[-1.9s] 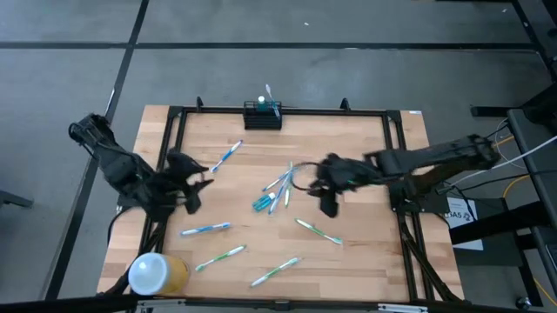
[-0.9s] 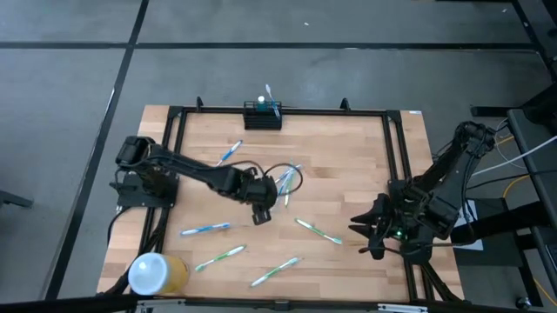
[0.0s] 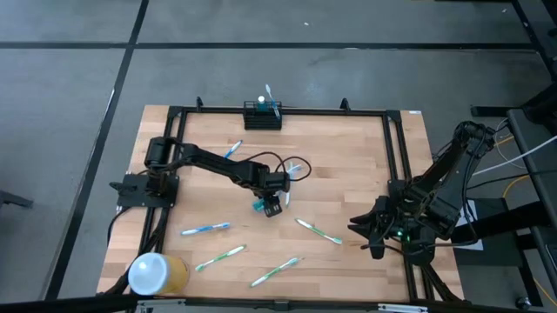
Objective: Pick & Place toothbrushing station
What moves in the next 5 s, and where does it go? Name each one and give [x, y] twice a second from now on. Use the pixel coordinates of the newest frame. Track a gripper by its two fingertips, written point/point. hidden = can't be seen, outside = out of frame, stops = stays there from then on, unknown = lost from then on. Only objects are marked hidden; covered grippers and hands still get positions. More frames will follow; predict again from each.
small blue mouthwash bottle: [263, 202] [262, 200] [264, 184] hidden [253, 113] hidden hidden hidden hidden [258, 118] [258, 118]
robot's left gripper: [271, 193]/[275, 202] [271, 194]/[273, 198] [276, 179]/[278, 183] [249, 109]/[253, 111] [255, 106]/[259, 106] [254, 93]/[258, 93] [256, 96]/[260, 96] [256, 96]/[260, 96] [255, 96]/[260, 96] [258, 94]/[262, 95] [230, 110]/[234, 113]
robot's right gripper: [348, 226]/[350, 221] [348, 226]/[350, 221] [348, 223]/[349, 218] [347, 219]/[349, 214] [346, 218]/[348, 213] [346, 216]/[347, 212] [346, 216]/[347, 212] [346, 216]/[347, 212] [346, 216]/[347, 212] [346, 214]/[348, 210] [345, 207]/[348, 203]

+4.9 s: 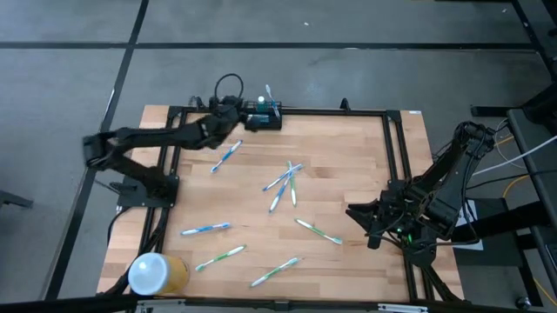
blue and white toothbrush: [226, 156] [226, 156] [226, 156] [226, 156] [226, 156] [231, 159] [239, 156] [228, 142] [238, 132] [251, 119] [259, 113]
robot's left gripper: [243, 101]/[247, 103] [209, 147]/[217, 151] [209, 169]/[218, 175] [213, 168]/[222, 176] [208, 171]/[216, 177] [217, 172]/[217, 172] [219, 159]/[219, 159] [229, 143]/[229, 143] [239, 133]/[239, 133] [247, 120]/[247, 120] [261, 106]/[261, 106]
robot's right gripper: [346, 210]/[348, 205] [345, 203]/[347, 199] [345, 201]/[347, 198] [344, 203]/[346, 199] [343, 204]/[345, 200] [344, 202]/[346, 199] stops

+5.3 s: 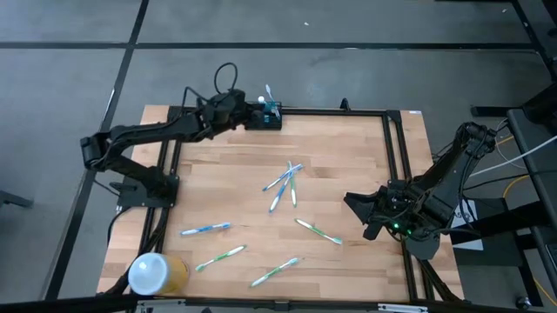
robot's left gripper: [264, 105]/[264, 105] [263, 98]/[263, 98] [267, 100]/[267, 100] [267, 101]/[267, 101] [273, 99]/[273, 99] [277, 93]/[277, 93] [276, 95]/[276, 95] [278, 98]/[279, 99] [276, 96]/[282, 98] [262, 109]/[267, 114] [274, 175]/[278, 181]

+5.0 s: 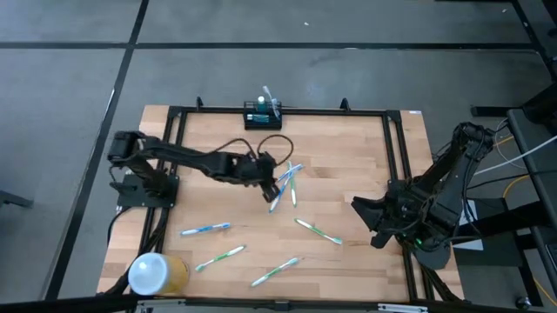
blue and white toothbrush: [281, 191] [281, 191] [281, 191] [281, 191] [282, 157] [284, 123] [282, 99] [275, 90] [276, 94] [276, 101] [276, 107]
robot's left gripper: [274, 175]/[278, 181] [290, 175]/[295, 179] [290, 172]/[295, 176] [288, 172]/[292, 176] [294, 165]/[294, 165] [293, 109]/[293, 109] [278, 85]/[278, 85] [275, 76]/[275, 76] [277, 81]/[277, 81] [282, 94]/[282, 94] [280, 100]/[280, 100]

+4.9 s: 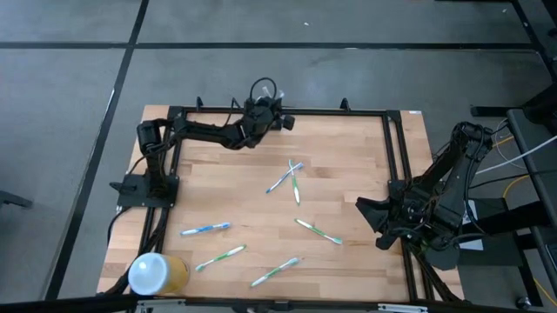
blue and white toothbrush: [285, 177] [285, 177] [285, 177] [285, 177] [285, 177] [285, 177] [285, 177] [285, 177] [284, 177] [284, 168] [287, 135]
robot's left gripper: [281, 100]/[281, 100] [281, 104]/[282, 104] [279, 104]/[279, 104] [275, 106]/[280, 107] [287, 135]/[291, 140] [289, 182]/[292, 187] [297, 168]/[299, 174] [299, 164]/[302, 169] [296, 165]/[299, 170] [299, 167]/[300, 167] [307, 104]/[308, 105]

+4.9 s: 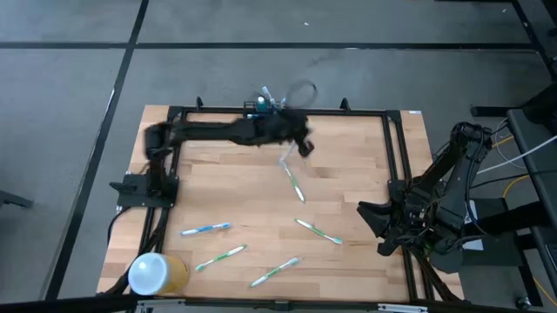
blue and white toothbrush: [291, 145] [272, 94] [273, 88] [274, 90] [274, 95] [274, 98] [279, 107] stops
robot's left gripper: [311, 128]/[311, 128] [272, 80]/[273, 80] [270, 70]/[271, 70] [275, 74]/[275, 74] [274, 80]/[275, 80] [274, 84]/[277, 86] [273, 86]/[280, 90] [278, 110]/[284, 115] [233, 192]/[235, 198] [223, 218]/[225, 227] [225, 224]/[227, 232]
robot's right gripper: [358, 208]/[359, 203] [355, 210]/[357, 205] [352, 204]/[354, 200] [350, 200]/[352, 196] [350, 199]/[352, 196] [350, 198]/[351, 195] [350, 199]/[351, 196] [348, 202]/[350, 199] [343, 213]/[345, 209] stops

